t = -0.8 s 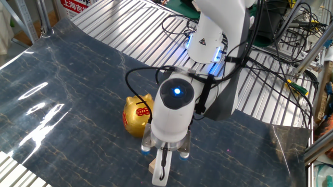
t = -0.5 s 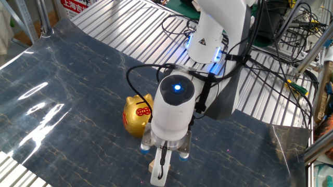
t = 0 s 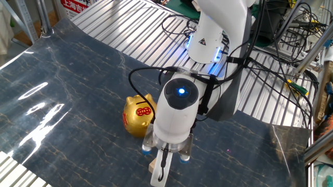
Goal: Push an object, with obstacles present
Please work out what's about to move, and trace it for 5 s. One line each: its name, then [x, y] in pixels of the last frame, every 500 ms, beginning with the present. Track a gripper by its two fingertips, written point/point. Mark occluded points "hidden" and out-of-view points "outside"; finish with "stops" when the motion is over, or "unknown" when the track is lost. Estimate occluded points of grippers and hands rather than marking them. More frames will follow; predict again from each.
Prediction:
small wooden block: [158, 166] [158, 166] [158, 166] [158, 166] [158, 166] [158, 166] [158, 166] [159, 165] [162, 161] [164, 156] [167, 151]
gripper: [161, 166]/[161, 166] [161, 165]/[161, 165] [162, 165]/[162, 165] [161, 166]/[161, 166] [156, 177]/[156, 177] [154, 180]/[154, 180] [153, 179]/[153, 179] [154, 176]/[154, 176] [160, 167]/[160, 167] [163, 160]/[163, 160] [165, 158]/[165, 158]

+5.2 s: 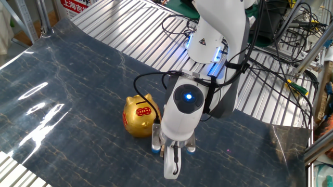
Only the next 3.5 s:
small wooden block: [168, 149] [168, 149] [168, 149] [169, 146] [171, 141] [173, 137] stops
gripper: [165, 158]/[165, 158] [165, 158]/[165, 158] [165, 158]/[165, 158] [166, 156]/[166, 156] [169, 151]/[169, 151] [173, 145]/[173, 145] [174, 139]/[174, 139] [174, 134]/[174, 134]

